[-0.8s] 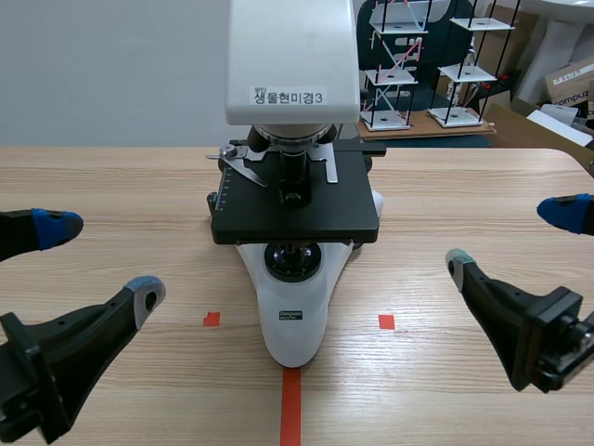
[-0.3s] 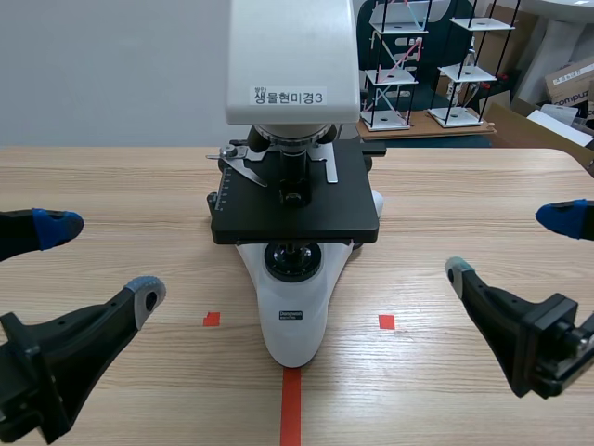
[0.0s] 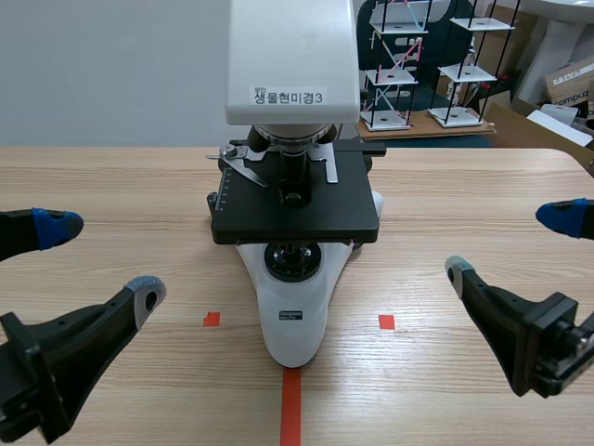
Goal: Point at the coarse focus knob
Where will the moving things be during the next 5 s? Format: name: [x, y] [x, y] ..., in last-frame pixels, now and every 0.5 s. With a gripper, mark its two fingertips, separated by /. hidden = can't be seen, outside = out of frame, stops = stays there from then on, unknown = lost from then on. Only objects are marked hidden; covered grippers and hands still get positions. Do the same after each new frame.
robot's right gripper: [461, 264]/[546, 211] [461, 265]/[546, 211] [464, 263]/[543, 213] [507, 218]/[507, 218] [517, 54]/[517, 53] [440, 68]/[440, 68] [391, 80]/[391, 80] [391, 91]/[391, 91] stops

